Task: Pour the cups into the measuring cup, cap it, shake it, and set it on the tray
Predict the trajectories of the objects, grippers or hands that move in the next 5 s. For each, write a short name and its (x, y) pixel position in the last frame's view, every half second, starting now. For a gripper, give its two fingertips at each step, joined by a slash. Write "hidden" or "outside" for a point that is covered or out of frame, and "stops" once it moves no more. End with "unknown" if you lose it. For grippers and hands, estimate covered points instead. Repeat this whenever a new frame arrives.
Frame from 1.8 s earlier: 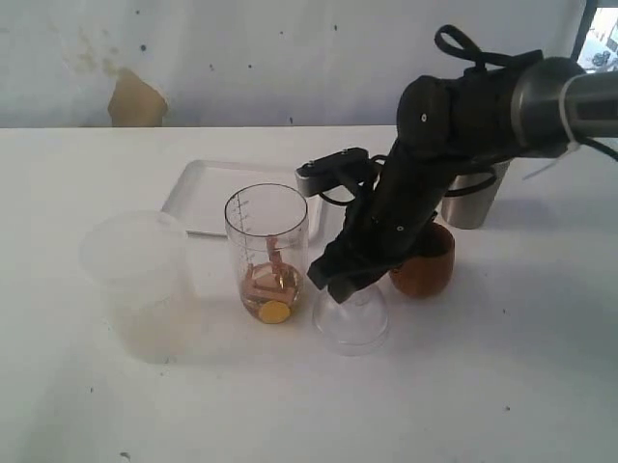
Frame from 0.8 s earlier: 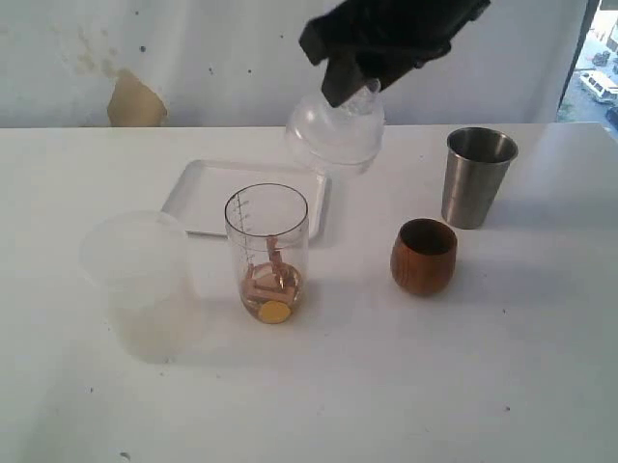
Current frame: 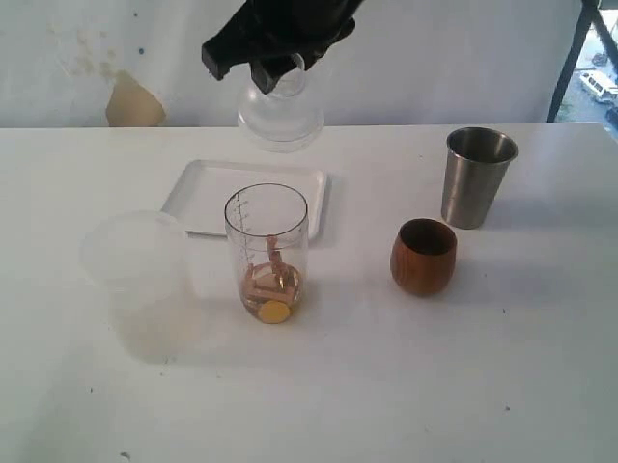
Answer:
clear domed shaker lid: (281, 108) hidden (266, 44) (413, 255) (371, 414) (360, 376) (361, 366) (360, 362) (358, 360) (350, 358) (338, 345)
robot's right gripper: (264, 85)/(300, 61) outside (271, 17)/outside (401, 234)/(446, 207) (352, 390)/(386, 362) (343, 347)/(375, 322) (333, 347)/(407, 287) (339, 368)/(414, 307) (331, 399)/(401, 340) (337, 380)/(386, 340) (379, 317)/(379, 317)

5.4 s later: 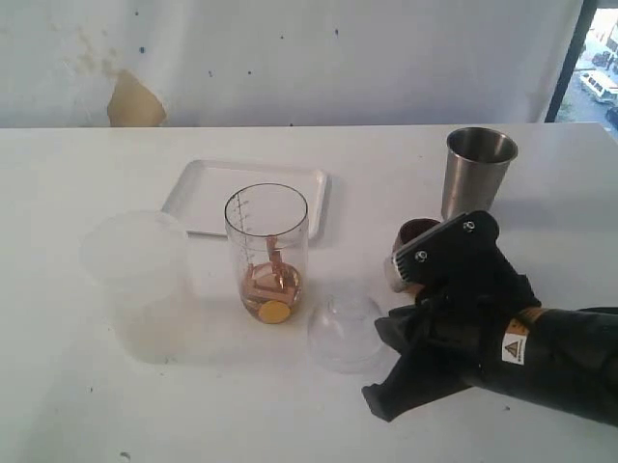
clear domed shaker lid: (348, 329) (349, 328) (349, 325) (347, 323) (343, 320) (345, 276) (323, 188) (288, 171) (274, 176) (263, 180) (263, 184)
robot's right gripper: (381, 329)/(393, 320) (325, 329)/(391, 280) (327, 305)/(363, 278) (326, 308)/(360, 281) (323, 303)/(354, 278) (325, 257)/(360, 230) (285, 149)/(325, 123) (261, 144)/(299, 123) (228, 153)/(266, 132) (229, 160)/(266, 136) (231, 157)/(267, 133)

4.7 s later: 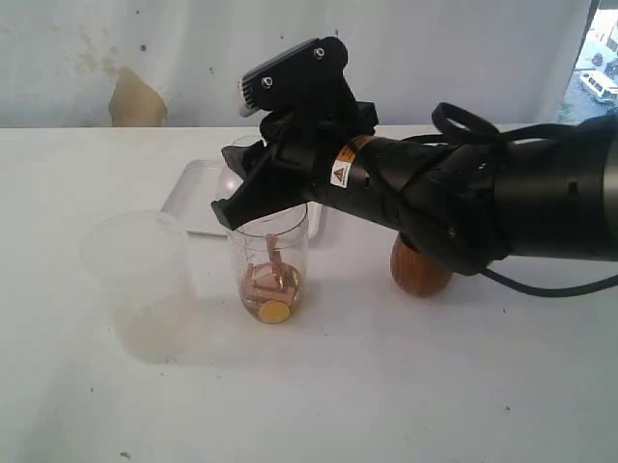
clear domed shaker lid: (263, 181) (264, 185) (272, 190) (272, 189) (272, 189) (275, 194) (279, 196) (278, 194) (278, 194) (277, 195) (271, 192)
clear measuring cup: (267, 253) (267, 253) (272, 253) (273, 252) (275, 252) (278, 253) (280, 254) (280, 254) (279, 254) (279, 253) (274, 251)
robot's right gripper: (227, 159)/(263, 135) (233, 162)/(269, 137) (246, 170)/(282, 146) (246, 174)/(281, 151) (244, 178)/(279, 155) (245, 177)/(279, 153) (236, 221)/(302, 173) (248, 187)/(322, 135) (270, 308)/(335, 244) (279, 286)/(347, 240) (248, 283)/(314, 237)

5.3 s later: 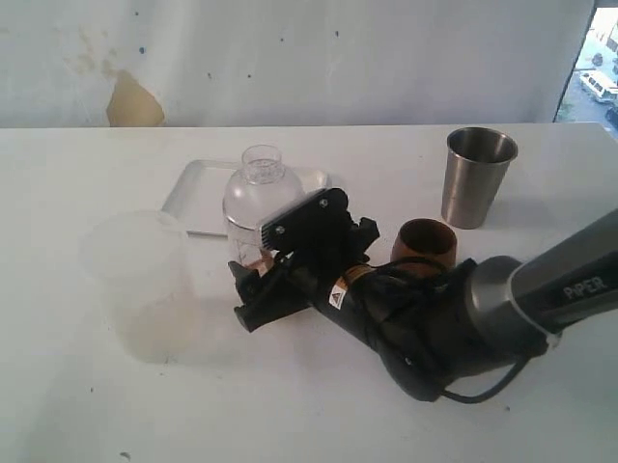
clear domed shaker lid: (264, 190) (255, 181) (262, 172) (271, 142) (282, 99) (280, 90) (284, 91) (284, 129) (281, 164) (280, 178) (278, 189)
clear measuring cup: (268, 248) (262, 240) (269, 233) (278, 211) (287, 181) (287, 177) (293, 177) (290, 206) (284, 233) (284, 242) (282, 248)
robot's right gripper: (235, 271)/(298, 226) (226, 256)/(288, 214) (235, 251)/(295, 208) (230, 175)/(304, 135) (237, 193)/(308, 150) (245, 185)/(316, 143) (258, 213)/(326, 172) (253, 202)/(322, 165) (246, 264)/(302, 221) (249, 264)/(306, 217) (237, 259)/(300, 208)

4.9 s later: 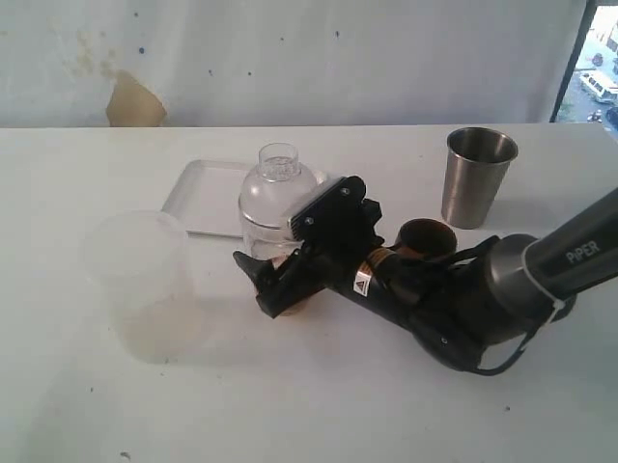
clear domed shaker lid: (279, 189) (276, 187) (275, 183) (271, 149) (244, 140) (204, 152) (193, 141) (179, 137) (180, 152) (184, 172) (185, 187)
clear measuring cup: (283, 249) (280, 246) (282, 243) (277, 214) (270, 199) (262, 198) (258, 178) (249, 164) (252, 160) (257, 160) (258, 157)
robot's right gripper: (239, 259)/(302, 206) (234, 260)/(296, 211) (241, 257)/(294, 215) (239, 247)/(292, 203) (210, 176)/(264, 118) (215, 215)/(242, 140) (221, 197)/(242, 123) (220, 182)/(234, 107) (240, 195)/(230, 121) (252, 196)/(230, 127) (257, 196)/(226, 131)

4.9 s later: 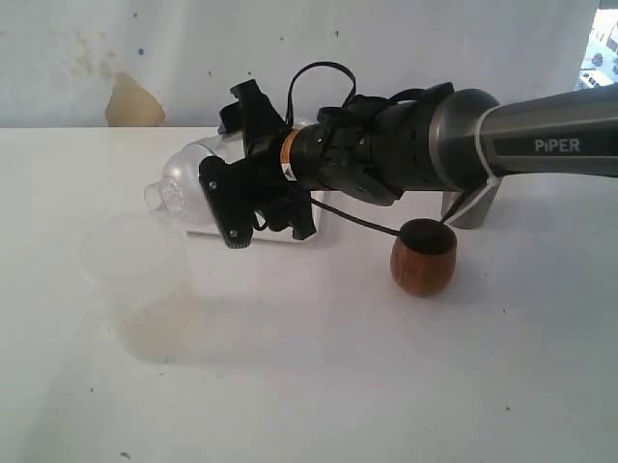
clear domed shaker lid: (188, 187) (170, 185) (161, 187) (148, 184) (138, 185) (132, 193) (125, 203) (123, 210) (120, 215) stops
clear measuring cup: (262, 159) (243, 148) (231, 140) (217, 132) (207, 125) (193, 120) (178, 119) (171, 120) (166, 123) stops
frosted plastic cup: (142, 286) (132, 291) (130, 291) (130, 291) (130, 291) (127, 293) stops
robot's right gripper: (258, 196)/(228, 129) (243, 187)/(206, 121) (236, 174)/(192, 112) (222, 167)/(175, 104) (216, 162)/(167, 102) (196, 157)/(134, 108) (198, 143)/(130, 98) (192, 147)/(118, 111) (187, 149)/(110, 115) stops

